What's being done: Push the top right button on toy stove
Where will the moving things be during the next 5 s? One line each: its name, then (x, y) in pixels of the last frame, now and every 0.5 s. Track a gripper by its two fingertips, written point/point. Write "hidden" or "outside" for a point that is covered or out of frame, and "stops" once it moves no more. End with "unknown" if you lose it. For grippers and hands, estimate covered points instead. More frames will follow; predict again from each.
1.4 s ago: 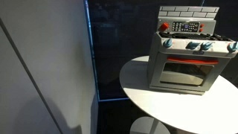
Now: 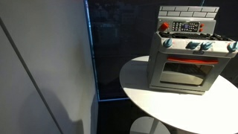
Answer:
black robot gripper: outside outside (227, 10)/(237, 9) (226, 12)/(237, 10) (225, 14)/(237, 12) (222, 16)/(237, 14) (218, 18)/(236, 16) (215, 20)/(235, 18) (208, 22)/(230, 20) (204, 24)/(226, 22) (202, 25)/(223, 23)

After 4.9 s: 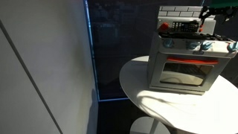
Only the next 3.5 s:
black robot gripper: (202, 25)/(223, 23) (202, 25)/(223, 24) (203, 26)/(223, 25) (203, 26)/(222, 25) (203, 26)/(222, 24) (205, 24)/(226, 22) (210, 21)/(230, 20) (225, 17)/(235, 18)

